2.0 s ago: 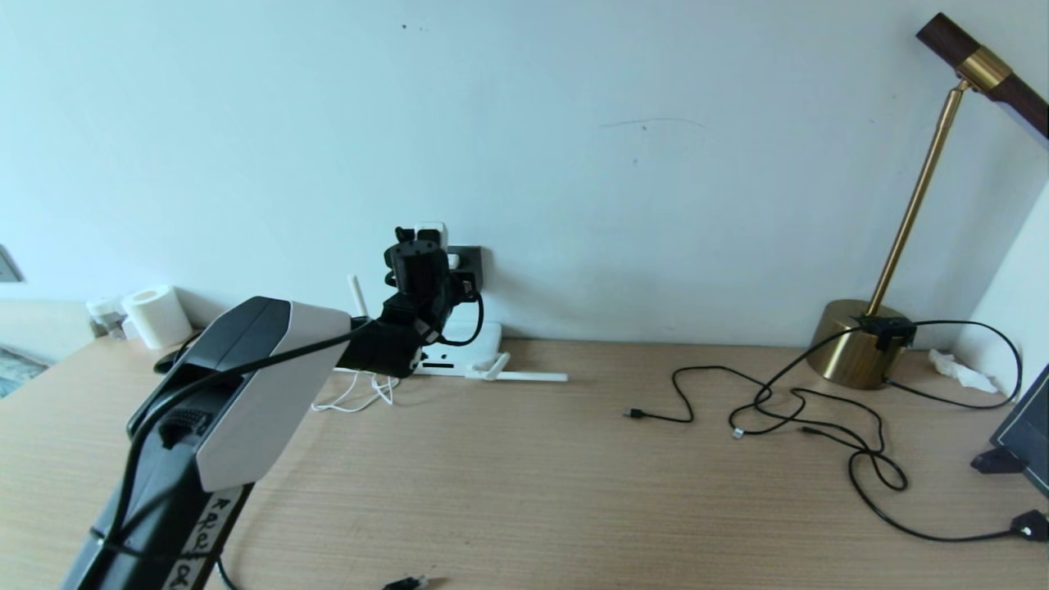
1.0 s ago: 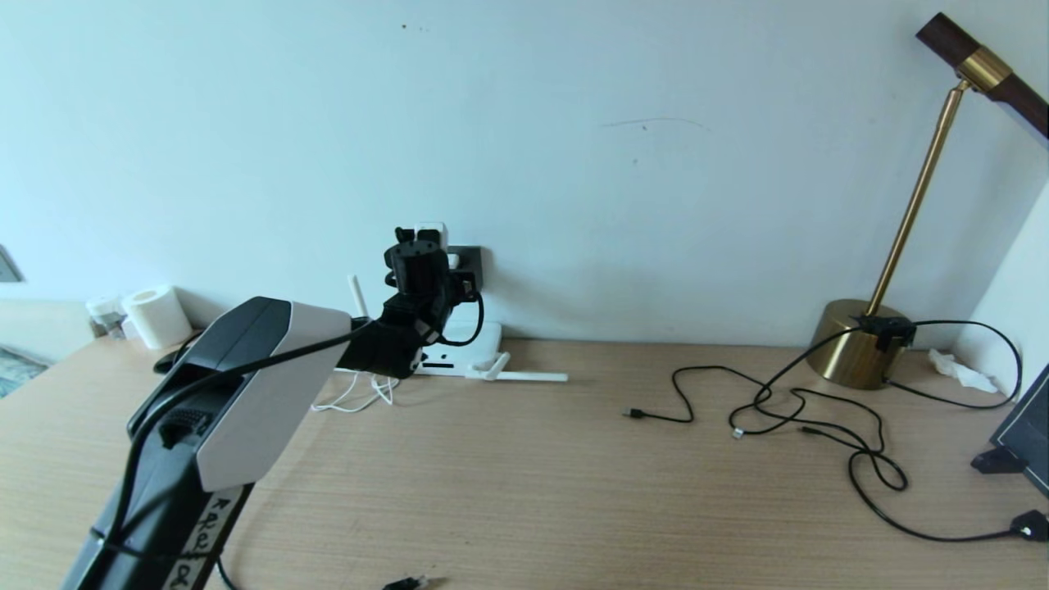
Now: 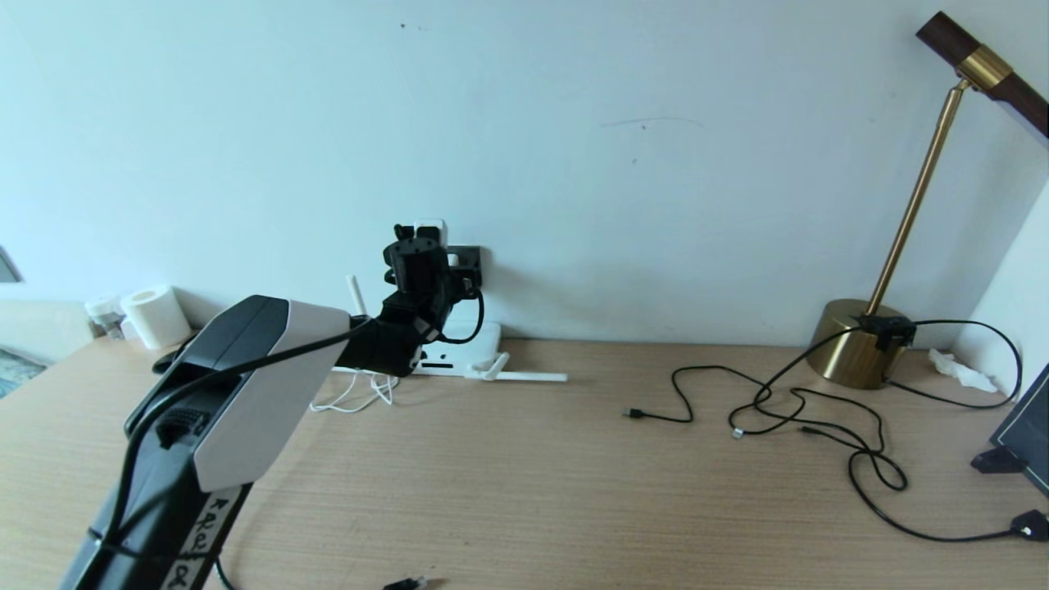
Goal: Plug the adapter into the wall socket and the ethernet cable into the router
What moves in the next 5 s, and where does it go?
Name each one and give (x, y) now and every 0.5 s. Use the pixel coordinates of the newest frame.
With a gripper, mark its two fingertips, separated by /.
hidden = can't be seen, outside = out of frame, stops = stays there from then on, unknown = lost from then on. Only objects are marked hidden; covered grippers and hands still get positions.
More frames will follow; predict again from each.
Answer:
left gripper: (438, 270)/(464, 272) (424, 287)/(450, 288) (411, 303)/(436, 304) (400, 316)/(425, 316) outside outside (316, 588)/(349, 588) (329, 588)/(359, 588) (342, 580)/(368, 588) stops

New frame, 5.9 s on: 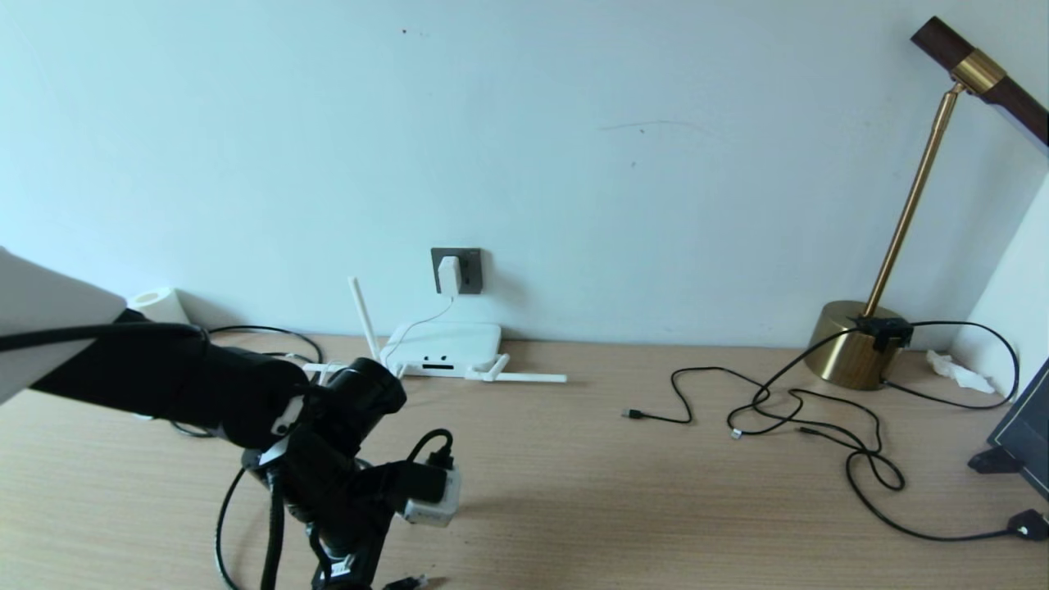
black ethernet cable: (259, 436) (259, 436) (259, 436) (273, 430) (274, 424) (284, 403) (292, 383) (313, 371) (357, 383) (394, 389) (405, 392)
left gripper: (357, 577)/(377, 588) (359, 578)/(375, 588) (369, 585)/(379, 588) (396, 567)/(394, 578) (397, 552)/(390, 565) (433, 425)/(426, 438) (461, 357)/(454, 372) (526, 314)/(517, 330) (618, 349)/(610, 365) (680, 376)/(672, 393) (701, 388)/(693, 403)
right gripper: outside outside outside outside outside outside outside (1002, 394)/(984, 435) (854, 328)/(839, 369) (795, 347)/(785, 390) (769, 367)/(763, 411)

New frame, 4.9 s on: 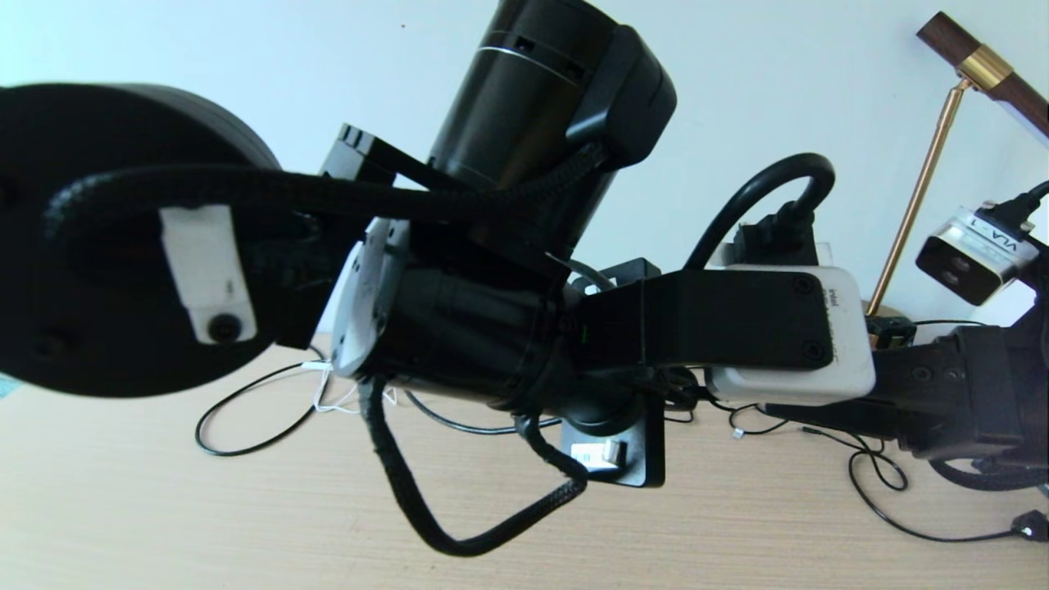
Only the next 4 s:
left gripper: (700, 388)/(692, 403) (706, 388)/(698, 405) (711, 388)/(703, 405) (717, 388)/(708, 405) (721, 388)/(713, 405) (728, 364)/(722, 442) (742, 323)/(728, 451) (723, 309)/(710, 451) (692, 305)/(683, 451)
right gripper: (770, 365)/(764, 410) (760, 376)/(755, 419) (753, 381)/(750, 414) (748, 386)/(746, 408) (742, 391)/(742, 404) (741, 396)/(741, 409) (763, 370)/(763, 385) (755, 341)/(755, 360) (733, 314)/(734, 337)

